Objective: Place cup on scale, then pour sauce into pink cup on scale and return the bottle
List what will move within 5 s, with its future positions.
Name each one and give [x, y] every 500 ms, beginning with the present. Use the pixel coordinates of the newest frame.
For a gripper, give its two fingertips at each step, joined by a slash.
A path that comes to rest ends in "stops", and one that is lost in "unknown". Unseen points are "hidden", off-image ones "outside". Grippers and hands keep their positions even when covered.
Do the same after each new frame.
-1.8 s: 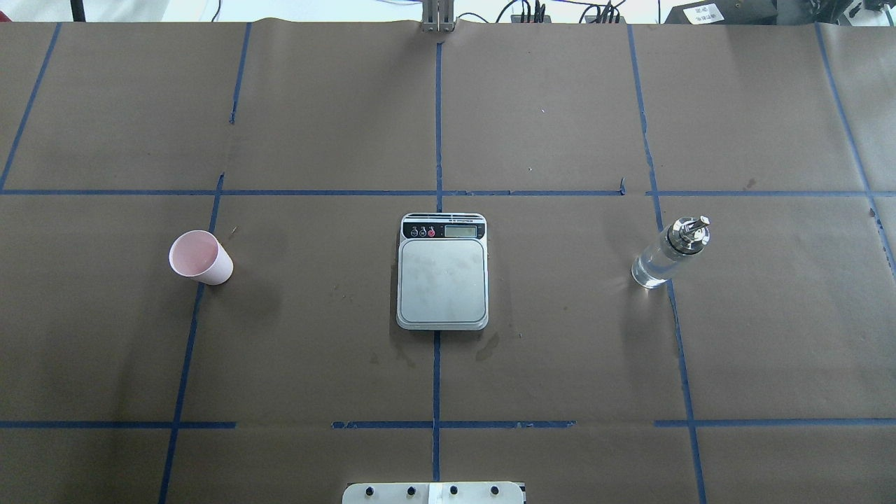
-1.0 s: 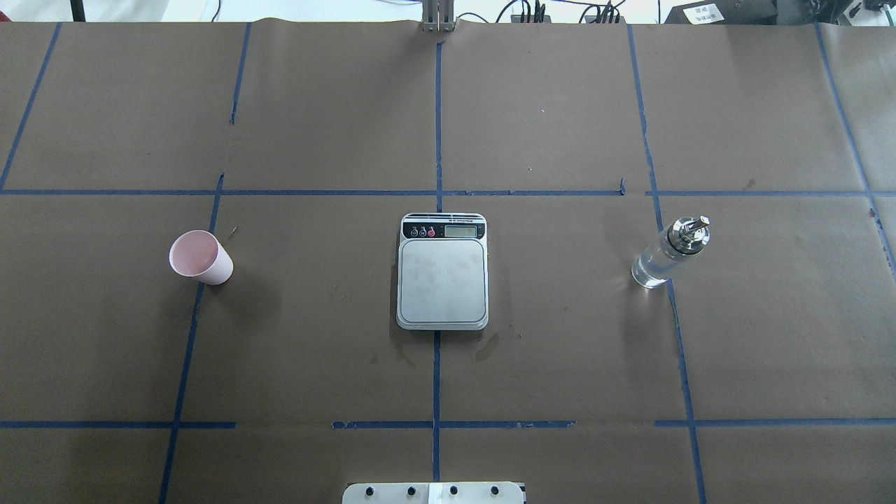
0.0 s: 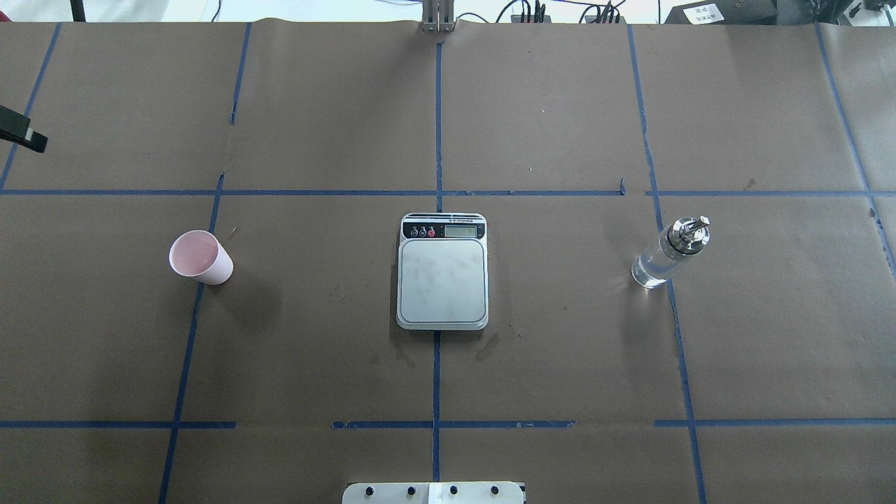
pink cup: [202, 258] [202, 258] [202, 258] [202, 258] [202, 258] [206, 254] [213, 250] [311, 231] [377, 245] [440, 262] [441, 263]
left gripper: [46, 139]/[42, 150] [139, 203]/[136, 214] [182, 233]/[178, 243] [192, 245]/[185, 252] [196, 252]/[186, 259] [195, 252]/[186, 258] [195, 252]/[188, 257] [290, 235]/[283, 241] [360, 249]/[353, 254] [426, 265]/[419, 270] [427, 262]/[416, 269]

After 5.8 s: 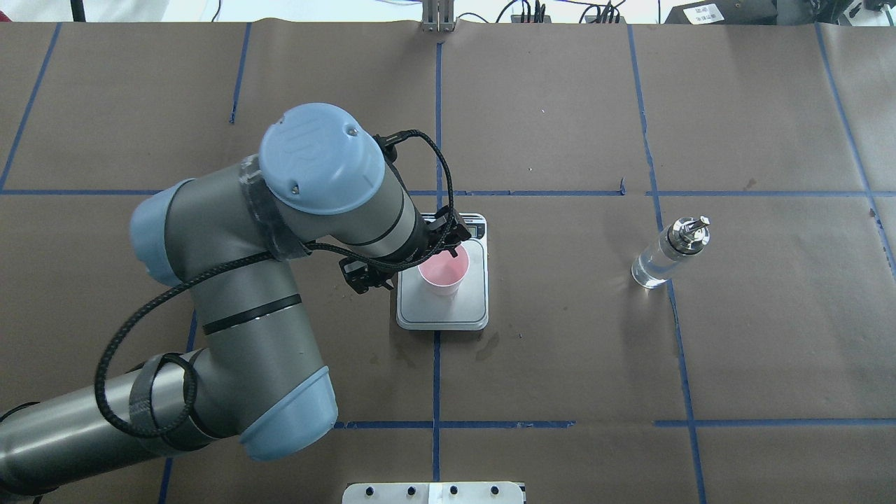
left gripper: [428, 258]/[413, 267] [350, 211]/[340, 223] [271, 165]/[266, 179] [216, 147]/[212, 161] [160, 147]/[155, 160] outside outside outside outside outside outside
right gripper: outside outside [818, 228]/[834, 209] [757, 251]/[768, 234] [715, 288]/[721, 276] [682, 284]/[709, 276] [661, 284]/[701, 279] [650, 286]/[696, 285] [643, 284]/[693, 284] [643, 277]/[694, 274] [641, 261]/[694, 259]

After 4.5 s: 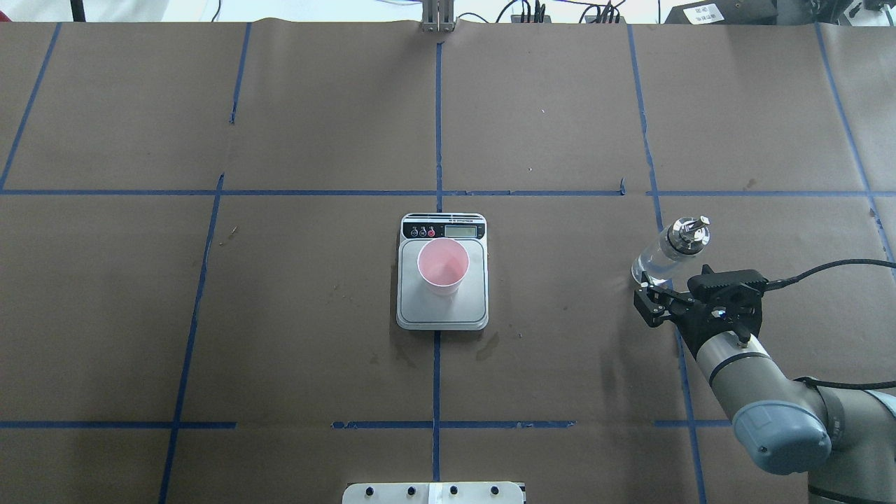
clear glass bottle with metal spout: [669, 253] [669, 253] [669, 253] [673, 231] [677, 204] [657, 169] [623, 148] [605, 142] [574, 181] [555, 205] [551, 205]
right gripper: [643, 277]/[694, 274] [641, 262]/[694, 259] [639, 252]/[692, 251] [643, 230]/[694, 227] [649, 205]/[697, 201] [628, 175]/[679, 168] [598, 160]/[648, 138] [590, 160]/[631, 119] [571, 192]/[598, 155] [557, 209]/[570, 180] [550, 208]/[561, 180]

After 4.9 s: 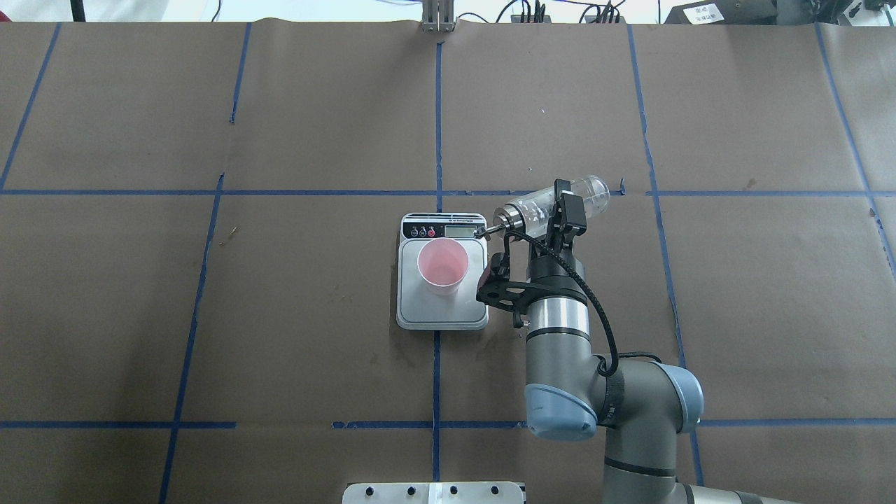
clear glass bottle with metal spout: [552, 206] [547, 200] [548, 192] [548, 190] [547, 193] [545, 195] [544, 201] [541, 204] [551, 206] [573, 208] [613, 203]
right gripper: [552, 209]/[563, 182] [545, 203]/[553, 175] [542, 197]/[547, 167] [542, 196]/[547, 165] [543, 198]/[547, 168] [543, 201]/[548, 171] [542, 205]/[551, 176] [540, 209]/[555, 178] [540, 216]/[573, 181] [550, 216]/[599, 191] [586, 206]/[638, 196]

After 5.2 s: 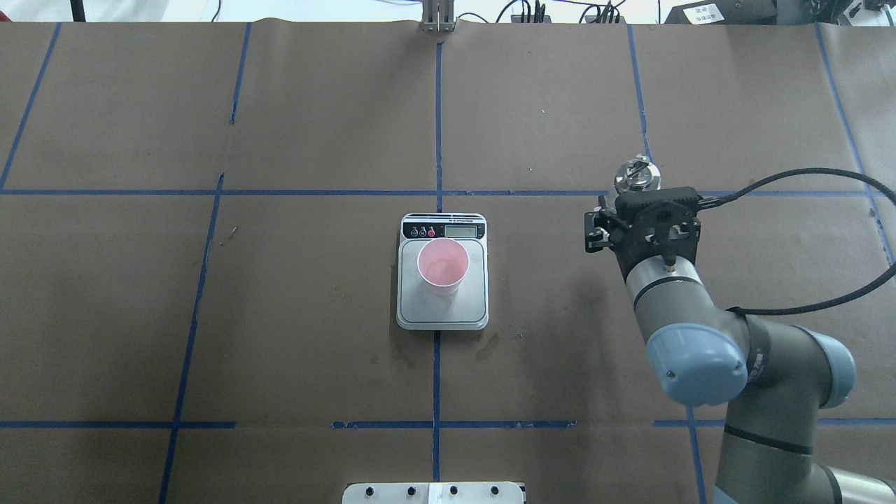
clear glass bottle with metal spout: [627, 200] [671, 193] [685, 199] [687, 206] [682, 221] [684, 230] [686, 238] stops
right gripper: [601, 203]/[652, 196] [644, 192]/[694, 194] [659, 193]/[707, 202] [661, 201]/[709, 209] [657, 216]/[704, 224] [658, 224]/[706, 232] [659, 232]/[708, 240] [659, 240]/[709, 247] [658, 248]/[711, 254] [659, 276]/[708, 273] [662, 311]/[703, 293]

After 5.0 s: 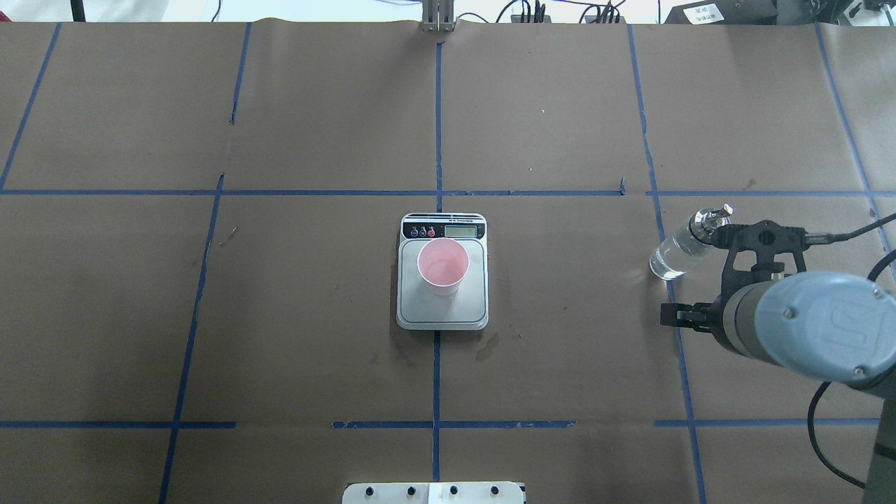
right gripper: [662, 314]/[703, 294] [741, 254]/[765, 232] [821, 195]/[826, 169] outside outside outside outside outside outside outside outside

